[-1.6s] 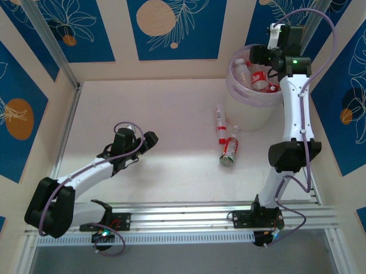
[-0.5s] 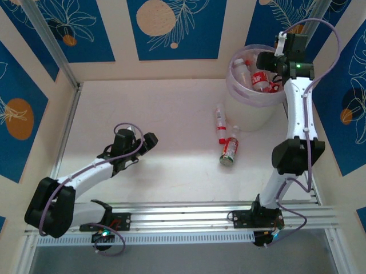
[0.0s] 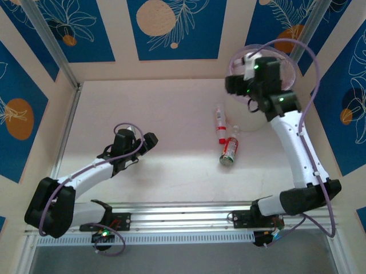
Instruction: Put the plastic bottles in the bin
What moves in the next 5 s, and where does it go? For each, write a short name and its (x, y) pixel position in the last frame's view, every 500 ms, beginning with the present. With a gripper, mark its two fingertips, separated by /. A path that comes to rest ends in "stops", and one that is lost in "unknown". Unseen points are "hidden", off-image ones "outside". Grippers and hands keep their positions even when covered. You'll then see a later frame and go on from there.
white-capped bottle with red and green label: (230, 147) (230, 147) (230, 147) (230, 150) (229, 158) (227, 159) (228, 156) (230, 129) (243, 98) (262, 72) (276, 54)
robot's right gripper: (232, 80)/(251, 77) (232, 139)/(249, 139) (229, 142)/(242, 146) (228, 147)/(239, 150) (231, 147)/(246, 152) (222, 149)/(237, 152) (224, 147)/(235, 150) (219, 132)/(231, 133) (244, 64)/(257, 64) (271, 30)/(287, 29) (271, 42)/(286, 40)

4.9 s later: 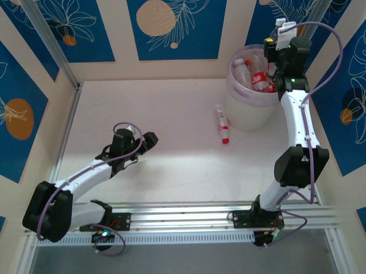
white-capped bottle with red and green label: (276, 53) (276, 58) (275, 63) (274, 68) stops
robot's right gripper: (272, 40)/(287, 38) (272, 54)/(286, 52) (264, 54)/(283, 53) (269, 55)/(283, 56) (267, 59)/(280, 60) (269, 58)/(285, 60) (247, 57)/(264, 55) (207, 113)/(221, 109) (215, 126)/(229, 124) (214, 132)/(229, 130) (212, 138)/(225, 136)

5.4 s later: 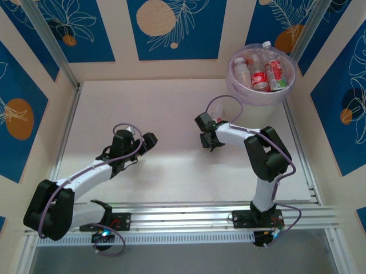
slim bottle with red cap: (218, 123) (218, 124) (213, 128) (211, 134) (210, 139) (214, 135) (235, 96) (256, 58) (258, 52) (251, 65) (252, 70)
robot's right gripper: (209, 142)/(217, 141) (208, 143)/(220, 142) (208, 139)/(215, 139) (205, 153)/(213, 152) (203, 136)/(219, 136) (203, 138)/(214, 136) (203, 117)/(215, 115) (247, 53)/(262, 54) (252, 51)/(265, 50) (245, 62)/(262, 61) (260, 51)/(281, 53)

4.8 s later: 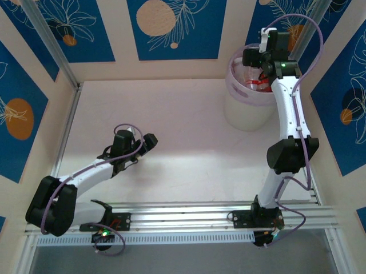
robot's left gripper: (142, 150)/(155, 140) (142, 149)/(155, 139) (142, 149)/(155, 139) (142, 149)/(155, 139) (142, 149)/(155, 139) (141, 149)/(155, 139) (117, 131)/(138, 129) (103, 141)/(124, 142) (106, 129)/(126, 130) (108, 131)/(128, 132) (109, 129)/(129, 131)
robot's right gripper: (250, 55)/(270, 55) (271, 53)/(288, 55) (272, 54)/(287, 57) (276, 56)/(293, 60) (290, 60)/(308, 68) (285, 82)/(303, 91) (237, 130)/(260, 130) (233, 140)/(253, 140) (230, 133)/(250, 132) (232, 129)/(251, 129) (233, 128)/(252, 127)

